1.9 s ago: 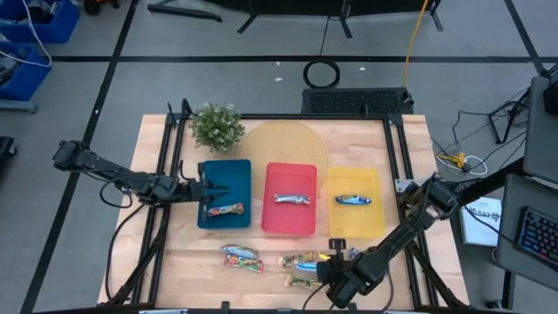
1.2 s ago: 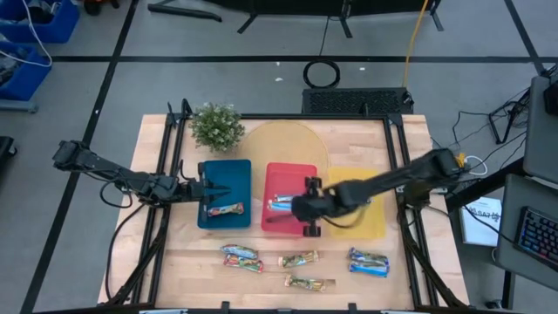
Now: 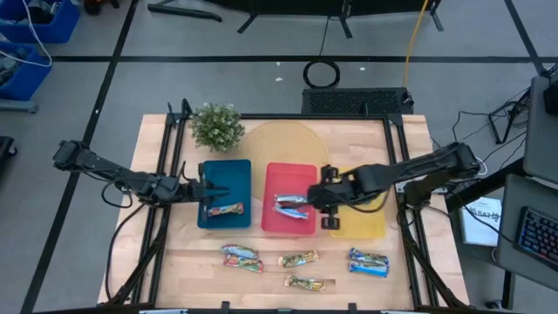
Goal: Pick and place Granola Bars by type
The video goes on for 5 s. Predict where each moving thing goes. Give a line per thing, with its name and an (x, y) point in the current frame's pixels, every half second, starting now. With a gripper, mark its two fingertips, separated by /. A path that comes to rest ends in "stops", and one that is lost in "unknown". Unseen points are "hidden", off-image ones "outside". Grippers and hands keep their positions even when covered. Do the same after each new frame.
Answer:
bright blue granola bar: (369, 270) hidden hidden hidden hidden hidden hidden hidden hidden hidden (350, 215)
robot's right gripper: (315, 205)/(315, 199) (343, 257)/(344, 247) (356, 279)/(359, 265) (362, 274)/(364, 261) (362, 271)/(364, 262) (365, 272)/(365, 271) (348, 233)/(348, 233) (346, 205)/(346, 205) (348, 210)/(348, 209) (345, 217)/(345, 212) (333, 215)/(333, 211)

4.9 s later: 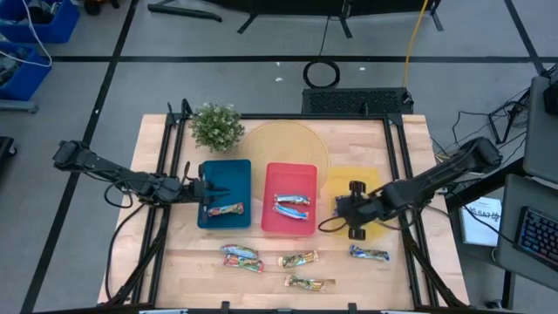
robot's left gripper: (230, 191)/(231, 195) (230, 191)/(231, 195) (231, 191)/(231, 194) (231, 190)/(231, 194) (231, 190)/(231, 194) (236, 200)/(236, 203) (277, 244)/(275, 252) (307, 286)/(298, 302) (313, 279)/(307, 295) (305, 276)/(302, 290) (305, 285)/(305, 287)
robot's right gripper: (341, 215)/(341, 210) (323, 215)/(323, 215) (319, 232)/(319, 232) (303, 262)/(303, 260) (309, 247)/(308, 241) (324, 196)/(324, 196) (331, 181)/(331, 181) stops

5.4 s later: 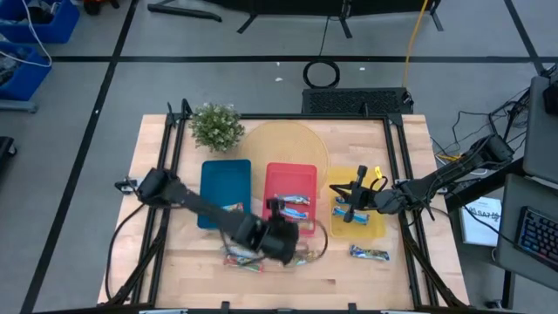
gold and green granola bar: (291, 249) (291, 233) (290, 220) stops
robot's left gripper: (291, 223)/(291, 225) (286, 211)/(287, 217) (263, 198)/(265, 210) (240, 206)/(240, 207) (237, 205)/(237, 206) (237, 208)/(237, 211) (237, 212)/(237, 213) (237, 211)/(237, 215) (240, 228)/(239, 230) (249, 250)/(247, 257) (252, 245)/(245, 259)
robot's right gripper: (329, 184)/(329, 184) (327, 192)/(327, 192) (327, 193)/(327, 193) (316, 197)/(316, 197) (273, 241)/(273, 241) (269, 274)/(265, 265) (262, 270)/(259, 261) (259, 268)/(256, 259) (282, 231)/(281, 230) (313, 190)/(313, 190) (316, 181)/(316, 181)

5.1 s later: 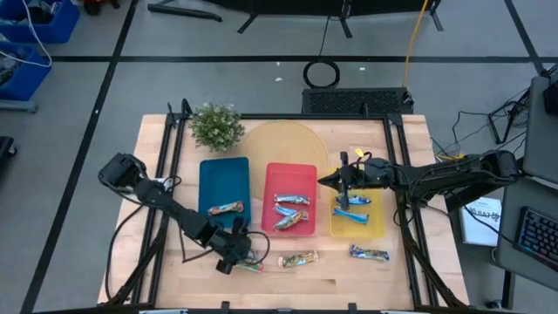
blue and green granola bar: (239, 251) (238, 254) (237, 255) hidden hidden (222, 205) stops
robot's left gripper: (252, 243)/(246, 258) (250, 254)/(248, 259) (245, 239)/(244, 241) (231, 208)/(231, 209) (228, 204)/(227, 215) (220, 189)/(219, 200) (213, 201)/(213, 202) (221, 193)/(221, 194) stops
robot's right gripper: (317, 179)/(317, 179) (317, 179)/(317, 179) (317, 181)/(317, 181) (317, 182)/(317, 182) (318, 183)/(318, 183) (318, 183)/(318, 183) (317, 181)/(317, 181) (320, 176)/(320, 176) (347, 224)/(346, 224) (364, 260)/(362, 248) (369, 262)/(368, 247)

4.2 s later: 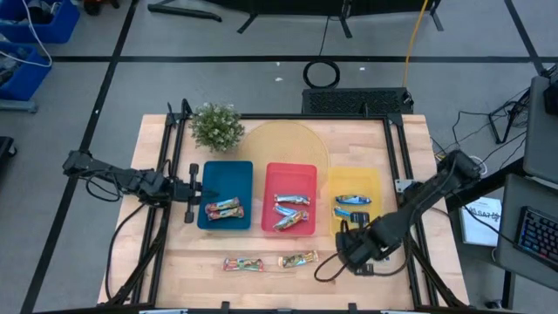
bright blue granola bar: (350, 215) (350, 215) (350, 215) (357, 221) (360, 224) (360, 224) (360, 224) (361, 225) (361, 225) hidden hidden
blue and green granola bar: (370, 254) hidden hidden (368, 254) (367, 240) (369, 219) hidden hidden hidden (370, 199) (369, 197)
dark blue granola bar: (353, 200) (353, 200) (353, 200) (365, 208) (370, 212) (370, 212) (370, 212) (370, 213) (371, 214) hidden (369, 209)
yellow tray: (356, 202) (356, 202) (356, 202) (365, 205) (370, 206) stops
robot's right gripper: (353, 247)/(353, 243) (366, 262)/(365, 247) (371, 258)/(370, 245) (370, 263)/(370, 261) (358, 254)/(358, 252) (367, 214)/(368, 213) (371, 199)/(372, 198) (371, 202)/(372, 200) (370, 208)/(373, 199) (361, 235)/(363, 225) (363, 239)/(365, 229)

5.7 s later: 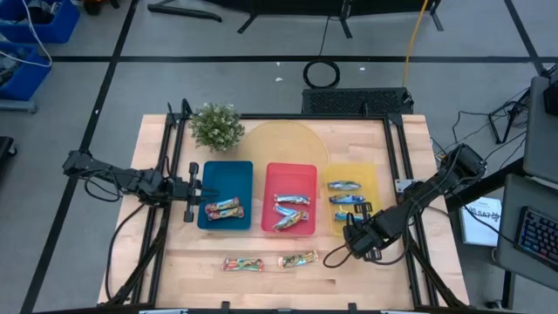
robot's left gripper: (220, 194)/(220, 197) (220, 194)/(220, 197) (220, 194)/(220, 197) (220, 194)/(220, 197) (220, 193)/(220, 196) (221, 201)/(220, 204) (244, 234)/(243, 237) (248, 261)/(244, 274) (248, 259)/(243, 277) (247, 262)/(244, 273) (243, 264)/(243, 265)
robot's right gripper: (360, 232)/(360, 232) (353, 235)/(353, 235) (355, 238)/(355, 232) (345, 200)/(346, 198) (348, 185)/(348, 185) stops

